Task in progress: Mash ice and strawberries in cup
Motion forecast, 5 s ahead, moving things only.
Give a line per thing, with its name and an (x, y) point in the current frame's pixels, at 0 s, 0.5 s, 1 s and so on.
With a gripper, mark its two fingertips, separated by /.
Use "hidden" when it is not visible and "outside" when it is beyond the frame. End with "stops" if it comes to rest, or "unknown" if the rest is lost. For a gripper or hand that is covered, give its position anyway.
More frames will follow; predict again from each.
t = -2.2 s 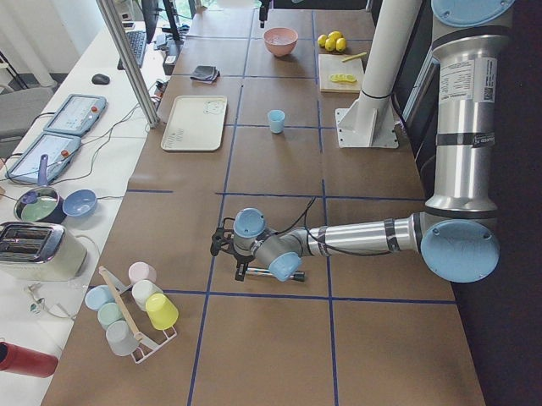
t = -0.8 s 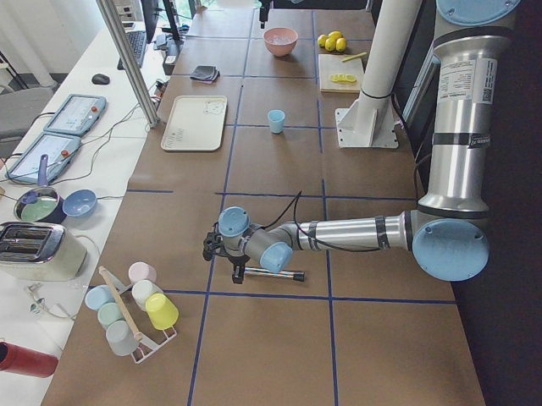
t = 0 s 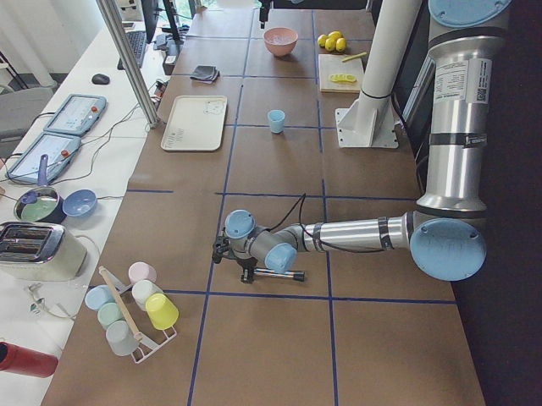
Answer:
steel muddler with black tip: (274, 273) (273, 230) (271, 187) (269, 144) (273, 104) (272, 90) (271, 89) (273, 96) (274, 100) (275, 94) (275, 88)
robot's left gripper: (251, 281)/(254, 264) (250, 271)/(252, 263) (241, 202)/(245, 196) (252, 126)/(256, 121) (259, 81)/(264, 77) (263, 68)/(268, 66) (261, 74)/(266, 71) (266, 79)/(271, 76) (266, 87)/(271, 84) (266, 87)/(271, 85) (267, 72)/(272, 70)

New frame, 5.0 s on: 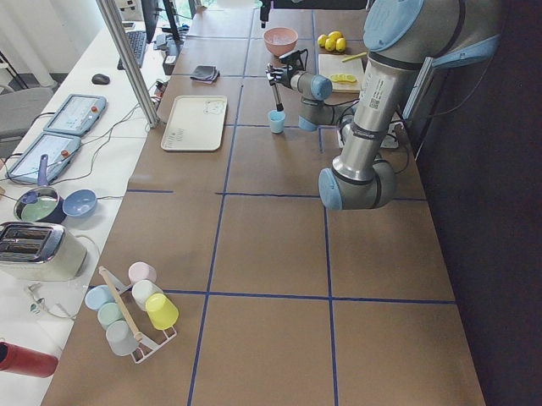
steel muddler with black tip: (275, 88) (265, 97) (258, 115) (261, 153) (263, 191) (264, 227) (264, 258) (261, 273) (259, 277) stops
robot's left gripper: (267, 72)/(272, 69) (260, 70)/(265, 68) (240, 95)/(245, 94) (228, 146)/(232, 143) (239, 199)/(242, 194) (242, 239)/(244, 233) (241, 269)/(243, 263) (239, 279)/(240, 272) (236, 285)/(238, 278) stops

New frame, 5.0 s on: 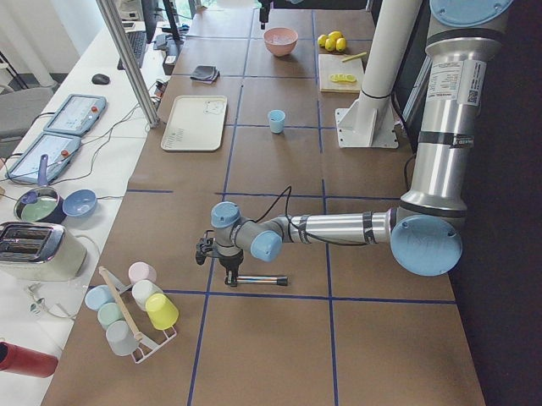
robot's left gripper: (235, 285)/(236, 278) (235, 285)/(236, 278) (234, 288)/(236, 273) (233, 273)/(237, 256) (228, 257)/(232, 237) (227, 280)/(232, 257) (233, 281)/(236, 256) (238, 293)/(243, 263) (240, 289)/(244, 259) (243, 281)/(245, 252) (252, 282)/(254, 253)
robot's right gripper: (264, 31)/(267, 24) (264, 31)/(267, 24) (264, 31)/(267, 24) (263, 30)/(266, 23) (261, 21)/(263, 14) (268, 13)/(268, 6) (278, 11)/(278, 4) (277, 10)/(276, 3) stops

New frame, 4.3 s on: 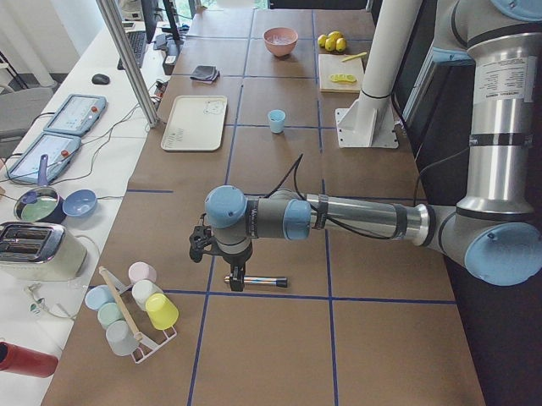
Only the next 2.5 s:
robot's left gripper: (241, 283)/(244, 253) (250, 282)/(252, 252) (253, 280)/(256, 251) (257, 279)/(260, 250) (263, 274)/(267, 246) (276, 271)/(278, 243)

